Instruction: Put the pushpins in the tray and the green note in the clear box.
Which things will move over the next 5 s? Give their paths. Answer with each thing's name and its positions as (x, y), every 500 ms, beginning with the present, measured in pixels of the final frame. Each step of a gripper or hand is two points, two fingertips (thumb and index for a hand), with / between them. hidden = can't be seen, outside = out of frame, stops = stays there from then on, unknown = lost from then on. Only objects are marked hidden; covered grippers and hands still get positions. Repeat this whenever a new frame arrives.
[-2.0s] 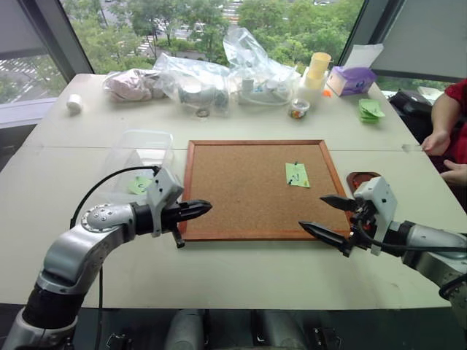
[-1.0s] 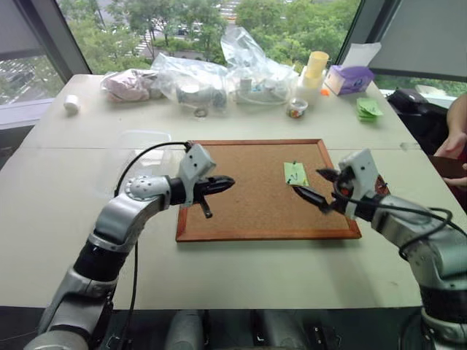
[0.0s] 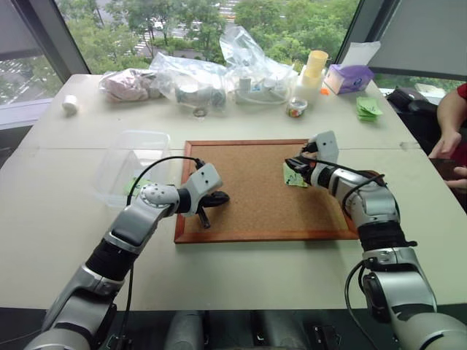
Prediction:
dark green pushpin: (293, 162) (295, 156) (309, 146) (357, 177) hidden hidden hidden hidden hidden hidden hidden
yellow pushpin: (304, 183) (302, 183) (302, 183) (298, 184) (298, 184) hidden hidden (306, 177) (315, 169) (323, 166) hidden
right gripper: (286, 160)/(296, 160) (291, 154)/(297, 154) (305, 144)/(310, 144) (355, 174)/(359, 174) (344, 176)/(367, 172) (322, 177)/(347, 170) (293, 179)/(320, 170) (295, 176)/(315, 169) (309, 167)/(320, 164) (320, 163)/(325, 163) (316, 163)/(331, 159)
hand on the left: (430, 157)/(436, 160) (424, 151)/(423, 146) (413, 122)/(404, 110) (418, 130)/(405, 119) outside outside outside outside outside (449, 166)/(458, 171) (446, 163)/(456, 170)
hand on the right: (455, 170)/(445, 182) (456, 171)/(446, 184) (456, 171)/(448, 187) (451, 170)/(444, 184) (450, 171)/(441, 182) (458, 172)/(441, 180) (458, 171)/(441, 179) (454, 173)/(443, 182) (450, 175)/(445, 186) stops

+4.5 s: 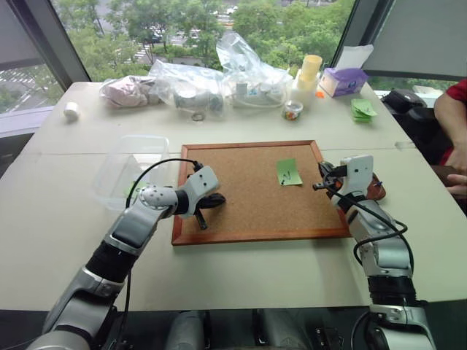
green paper note: (288, 172) (288, 172) (288, 172) (288, 172) (288, 172) (288, 172) (291, 159) (293, 152) (296, 141) (291, 139) (282, 146)
yellow pushpin: (323, 166) hidden hidden hidden (351, 171) (350, 171) (350, 171) (355, 171) (355, 169) (357, 169) (359, 171)
blue pushpin: (282, 182) (282, 182) (282, 182) (282, 182) (283, 182) (282, 182) (284, 170) (285, 164) (287, 155) (282, 154) (275, 154)
left gripper: (225, 200)/(223, 197) (225, 200)/(223, 197) (225, 200)/(223, 197) (226, 200)/(224, 197) (226, 200)/(224, 197) (225, 200)/(223, 197) (226, 200)/(223, 197) (233, 192)/(228, 187) (268, 141)/(263, 140) (281, 140)/(277, 141) (282, 142)/(277, 142)
right gripper: (320, 163)/(325, 163) (316, 163)/(331, 159) (313, 163)/(337, 156) (287, 174)/(317, 162) (266, 184)/(291, 172) (278, 179)/(283, 178) (280, 168)/(285, 167) (282, 163)/(287, 161) (283, 153)/(288, 152) (279, 152)/(284, 151) (271, 154)/(277, 152)
hand on the left: (449, 166)/(458, 171) (446, 163)/(456, 170) (444, 161)/(454, 169) (444, 161)/(455, 168) (465, 160)/(466, 166) outside outside outside outside outside (431, 148)/(441, 155)
hand on the right: (448, 177)/(447, 189) (450, 177)/(447, 189) (452, 177)/(447, 189) (456, 178)/(448, 190) (452, 176)/(447, 189) (449, 170)/(444, 186) (454, 173)/(445, 187) (460, 176)/(449, 188) (458, 172)/(449, 184) (462, 173)/(452, 186) (464, 177)/(455, 188)

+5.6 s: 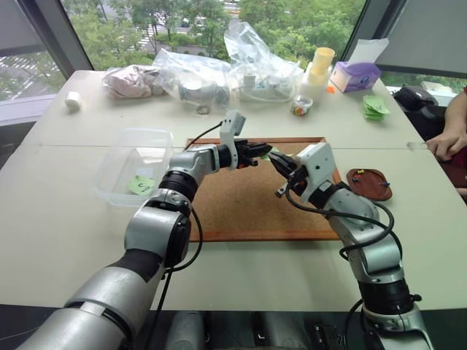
green paper note: (277, 155) (277, 149) (277, 147) (279, 144) (278, 142) (270, 140) (273, 159) (272, 171) (265, 170) (242, 157) (172, 154)
blue pushpin: (272, 155) (272, 155) (273, 152) (273, 150) (274, 147) (293, 141) (338, 165) (358, 183) (356, 183) hidden (360, 186)
left gripper: (272, 147)/(267, 145) (270, 132)/(264, 132) (276, 130)/(271, 130) (281, 134)/(277, 133) (283, 137)/(280, 136) (276, 134)/(274, 133) (281, 153)/(279, 151) (281, 165)/(279, 164) (274, 164)/(272, 162) (251, 149)/(249, 148) (179, 147)/(177, 146)
right gripper: (269, 153)/(274, 152) (269, 153)/(274, 152) (269, 151)/(274, 149) (270, 149)/(275, 147) (270, 146)/(275, 144) (290, 139)/(295, 138) (334, 163)/(340, 161) (358, 170)/(371, 170) (360, 151)/(387, 156) (328, 139)/(355, 141) (251, 173)/(272, 153)
hand on the left: (428, 146)/(434, 155) (426, 144)/(439, 160) (427, 145)/(438, 160) (426, 145)/(435, 158) (425, 144)/(433, 157) (426, 145)/(434, 158) (424, 144)/(430, 156) (421, 143)/(428, 154) (422, 142)/(430, 154) (421, 140)/(429, 153) (418, 139)/(424, 152)

